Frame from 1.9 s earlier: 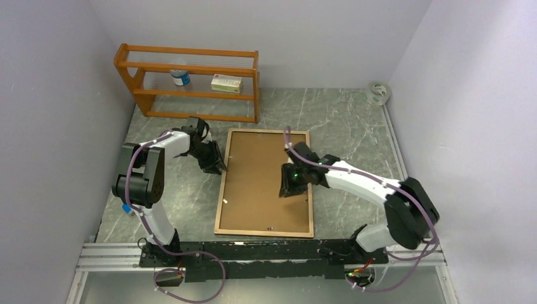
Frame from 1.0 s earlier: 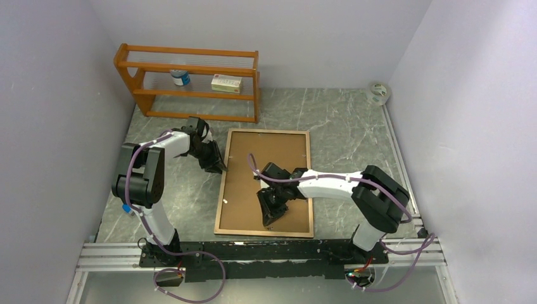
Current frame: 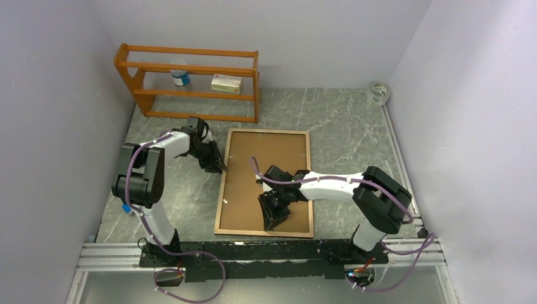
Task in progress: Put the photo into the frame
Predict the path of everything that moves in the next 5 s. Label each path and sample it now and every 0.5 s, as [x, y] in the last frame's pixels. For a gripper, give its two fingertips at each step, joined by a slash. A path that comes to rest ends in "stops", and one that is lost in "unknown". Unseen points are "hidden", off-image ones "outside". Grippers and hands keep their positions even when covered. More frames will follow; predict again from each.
picture frame with landscape photo: [266, 181] [266, 181] [268, 181] [268, 181] [268, 181] [268, 181] [267, 181] [267, 181] [267, 181] [270, 181] [280, 179]
robot's left gripper: [222, 172]/[226, 170] [222, 172]/[226, 170] [221, 174]/[228, 171] [221, 179]/[227, 175] [223, 179]/[228, 176] [223, 179]/[228, 176] [223, 179]/[227, 176] [223, 179]/[228, 176] [222, 180]/[232, 173] [226, 173]/[231, 170] [238, 167]/[241, 164]
robot's right gripper: [265, 229]/[269, 228] [263, 231]/[271, 228] [267, 206]/[279, 203] [271, 207]/[279, 206] [271, 225]/[278, 224] [269, 230]/[276, 228] [266, 231]/[274, 229] [264, 225]/[274, 223] [297, 177]/[316, 182] [304, 179]/[319, 183] [296, 163]/[311, 168]

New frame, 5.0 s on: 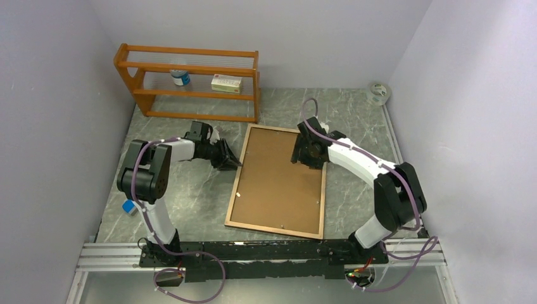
picture frame with landscape photo: [281, 179] [281, 179] [281, 179] [281, 179] [294, 177] [298, 171] [298, 167] [292, 169] [285, 171] [269, 172] [247, 160]
robot's left gripper: [238, 168]/[241, 165] [231, 174]/[234, 172] [212, 180]/[217, 177] [212, 181]/[217, 178] [218, 182]/[224, 178] [231, 181]/[241, 172] [252, 175]/[260, 167] [260, 171]/[262, 167] [255, 168]/[257, 166] [237, 166]/[240, 164] [223, 137]/[227, 137]
robot's right gripper: [294, 162]/[309, 167] [251, 162]/[265, 164] [233, 166]/[246, 165] [240, 167]/[245, 166] [251, 168]/[255, 168] [264, 163]/[267, 163] [258, 154]/[262, 154] [254, 153]/[258, 154] [258, 128]/[278, 135] [282, 129]/[300, 137] [275, 132]/[296, 140]

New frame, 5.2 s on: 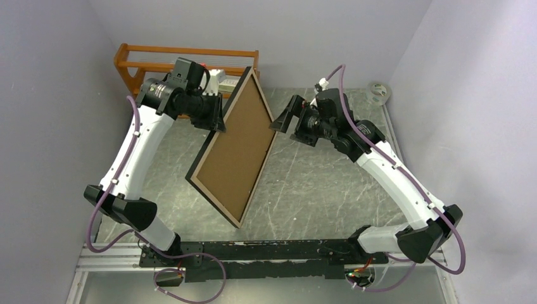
picture frame with landscape photo: [237, 149] [238, 143] [239, 139] [243, 148] [258, 162] [271, 174] [275, 177] [279, 174] [286, 164] stops
robot's left gripper: [220, 129]/[225, 130] [225, 119]/[229, 121] [234, 122]/[238, 125] [242, 131]/[255, 142] [259, 128]/[272, 141] [220, 143]/[239, 140] [217, 165]/[234, 160] [235, 168]/[243, 164] [241, 166]/[249, 162] [223, 156]/[242, 150] [172, 138]/[197, 132]
robot's right gripper: [271, 126]/[291, 136] [257, 112]/[273, 127] [252, 101]/[267, 120] [255, 101]/[267, 119] [283, 126]/[292, 139] [297, 157]/[306, 169] [311, 161]/[320, 174] [313, 157]/[322, 171] [322, 131]/[335, 146] [343, 131]/[360, 149] [369, 134]/[392, 154]

